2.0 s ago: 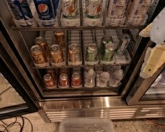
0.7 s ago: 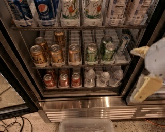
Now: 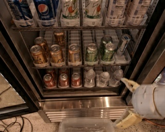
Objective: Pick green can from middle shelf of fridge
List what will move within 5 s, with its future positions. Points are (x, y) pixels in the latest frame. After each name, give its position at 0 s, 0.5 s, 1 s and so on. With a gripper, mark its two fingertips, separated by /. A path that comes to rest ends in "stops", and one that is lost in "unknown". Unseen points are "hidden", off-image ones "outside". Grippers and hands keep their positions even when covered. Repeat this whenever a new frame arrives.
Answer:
robot gripper: (121, 79)/(115, 125) (118, 96)/(104, 131) (118, 101)/(97, 131) (121, 99)/(95, 126) (123, 96)/(94, 123) (121, 94)/(92, 121) (117, 91)/(86, 116) (114, 86)/(83, 110) (113, 81)/(82, 101) (111, 76)/(84, 91) (110, 74)/(93, 81)

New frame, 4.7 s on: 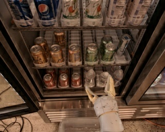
robot gripper: (110, 75)/(86, 86) (111, 73)/(97, 78) (113, 70)/(101, 73) (116, 67)/(103, 70) (117, 65)/(104, 68) (118, 63)/(105, 65) (119, 61)/(106, 63) (121, 60)/(104, 62) (120, 59)/(103, 61) (118, 58)/(106, 59) (116, 57)/(108, 57)

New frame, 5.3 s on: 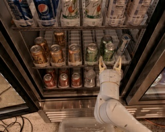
robot gripper: (120, 56)/(101, 57) (120, 57)/(100, 57) (117, 57)/(99, 57) (116, 56)/(99, 56) (116, 55)/(99, 54) (115, 54)/(99, 53) (115, 53)/(99, 52) stops

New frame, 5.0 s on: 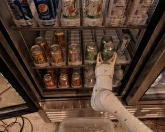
green can: (108, 52) (107, 52) (108, 48) (110, 44) (110, 42) (109, 41) (108, 40) (104, 45) (101, 49) (94, 55) (80, 64)
green can: (105, 45) (106, 44) (106, 44) (105, 43) hidden hidden hidden hidden hidden (109, 52) (109, 52)
robot gripper: (115, 52)/(100, 52) (115, 50)/(100, 52) (116, 47)/(100, 49) (118, 43)/(102, 45) (118, 40)/(101, 43) (118, 38)/(100, 42) (117, 36)/(99, 42) (114, 40)/(95, 47) (111, 44)/(92, 52) (104, 50)/(84, 58) (90, 57)/(69, 67)

